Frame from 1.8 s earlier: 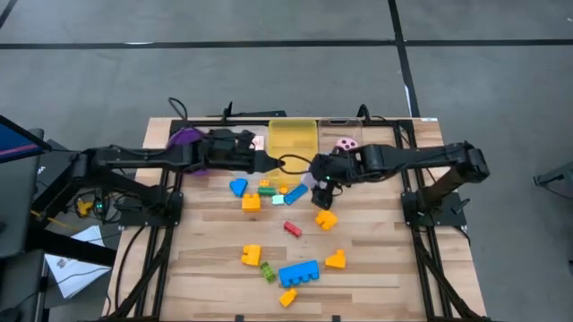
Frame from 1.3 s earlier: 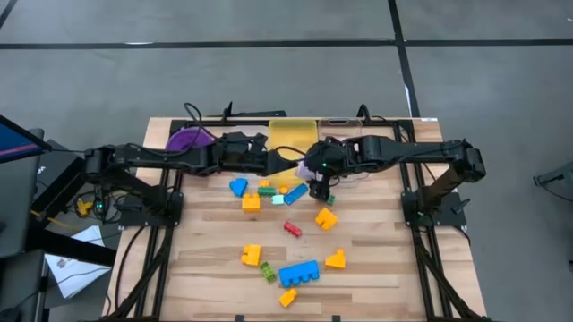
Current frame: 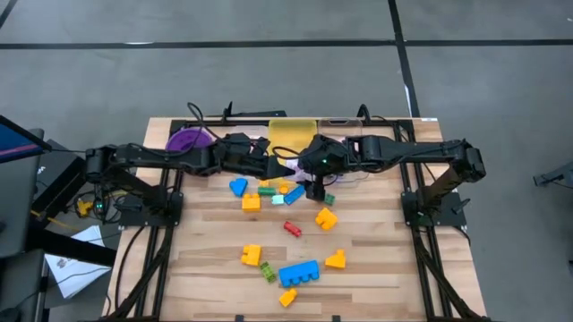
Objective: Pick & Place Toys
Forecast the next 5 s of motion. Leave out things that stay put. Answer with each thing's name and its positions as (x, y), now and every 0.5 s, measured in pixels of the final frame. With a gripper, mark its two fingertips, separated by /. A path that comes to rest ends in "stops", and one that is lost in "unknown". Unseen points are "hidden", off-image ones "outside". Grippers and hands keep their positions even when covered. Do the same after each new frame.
pale purple card deck: (296, 169) (296, 169) (288, 171) (260, 165) (241, 155) (237, 146) (235, 145) (235, 147) stops
robot's left gripper: (293, 172)/(295, 172) (292, 173)/(293, 173) (281, 172)/(283, 172) (249, 159)/(251, 159) (240, 160)/(242, 160) (238, 142)/(241, 142) (232, 148)/(236, 148) stops
robot's right gripper: (297, 183)/(300, 162) (294, 182)/(299, 161) (304, 164)/(312, 144) (319, 156)/(331, 138) (324, 161)/(336, 142) stops

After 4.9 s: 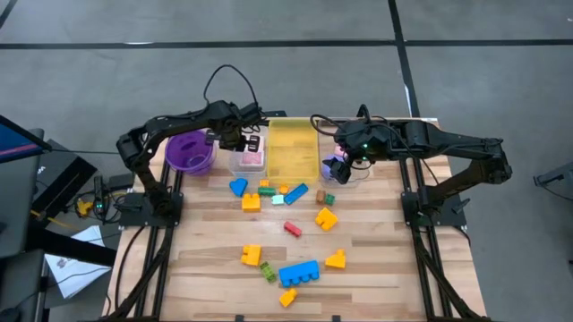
robot's left gripper: (233, 150)/(237, 150) (233, 150)/(237, 150) (232, 151)/(236, 152) (234, 154)/(237, 154) (232, 152)/(240, 154) (228, 139)/(236, 139) (228, 113)/(235, 116) (239, 124)/(242, 130) (247, 114)/(250, 121) (252, 103)/(252, 108) (242, 104)/(242, 112)
robot's right gripper: (323, 161)/(335, 142) (323, 161)/(335, 141) (323, 163)/(334, 143) (322, 164)/(333, 144) (322, 164)/(333, 145) (320, 164)/(331, 144) (327, 161)/(338, 142) (335, 161)/(348, 145) (337, 161)/(351, 147) (338, 176)/(346, 159) (336, 204)/(347, 189)

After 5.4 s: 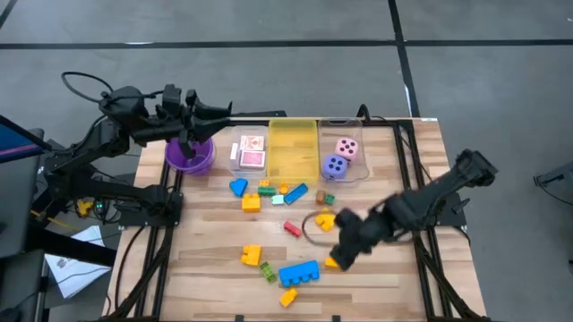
yellow sloped block: (336, 259) hidden (336, 259) (336, 259) (336, 259) (336, 259) (338, 259) (339, 259) (343, 258) (342, 258) (329, 248)
robot's right gripper: (335, 257)/(349, 244) (342, 266)/(356, 249) (331, 263)/(340, 245) (333, 266)/(337, 246) (325, 268)/(330, 248) (327, 271)/(331, 252) (330, 270)/(333, 252) (333, 264)/(334, 255) (335, 261)/(336, 254) (333, 260)/(334, 253) (320, 249)/(322, 243)

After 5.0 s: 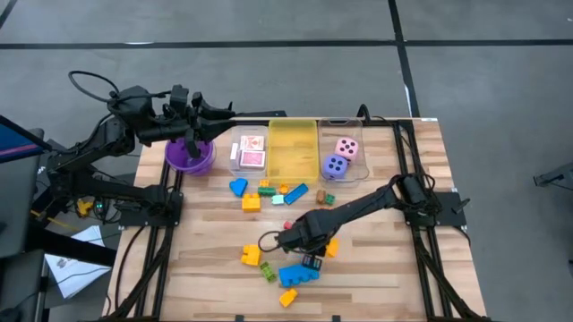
yellow sloped block: (329, 248) (312, 227) (297, 186) (299, 158) (300, 130) (301, 134) (301, 138) (302, 141) (301, 147) stops
robot's left gripper: (237, 114)/(237, 121) (232, 128)/(232, 135) (211, 153)/(212, 158) (213, 168)/(214, 173) (233, 181)/(237, 187) (251, 192)/(257, 198) stops
robot's right gripper: (320, 249)/(322, 243) (303, 227)/(305, 221) (288, 183)/(291, 178) (287, 142)/(291, 139) (294, 123)/(298, 120) (299, 133)/(303, 130) (296, 135)/(300, 133) (296, 135)/(300, 133) (294, 136)/(301, 132) (290, 137)/(298, 132) (286, 136)/(294, 130)

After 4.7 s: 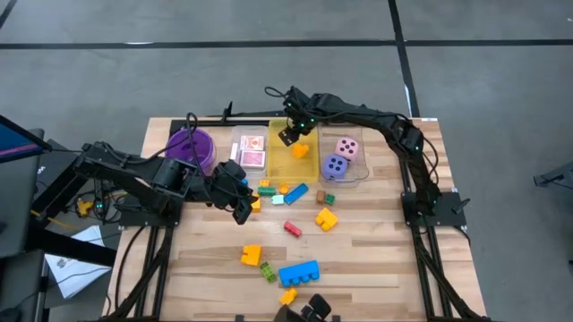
robot's left gripper: (253, 192)/(258, 198) (253, 192)/(258, 199) (249, 190)/(253, 198) (231, 177)/(233, 185) stops
robot's right gripper: (288, 138)/(296, 132) (283, 140)/(291, 134) (284, 180)/(292, 171) (283, 205)/(294, 195) (284, 230)/(296, 220) (289, 238)/(301, 227) (291, 235)/(301, 224) (292, 235)/(300, 227) (292, 234)/(295, 230) (291, 233)/(295, 229) (285, 196)/(289, 193)

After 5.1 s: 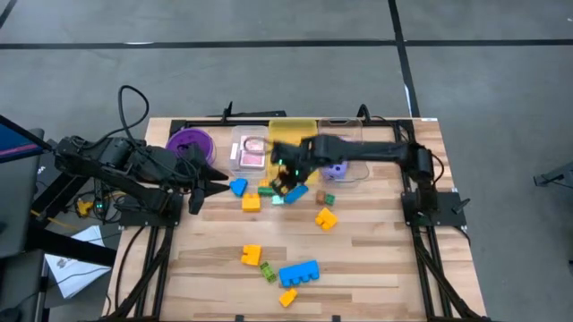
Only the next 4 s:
yellow sloped block: hidden (301, 150) (295, 143) (287, 131) (281, 130) stops
red block: hidden hidden (299, 157) (298, 151) (295, 143) stops
robot's right gripper: (285, 185)/(289, 182) (291, 149)/(295, 147) (297, 160)/(301, 158) (298, 151)/(302, 149) (288, 148)/(292, 146) (296, 138)/(300, 137) (295, 136)/(300, 134) (292, 132)/(301, 129) (283, 137)/(291, 132)

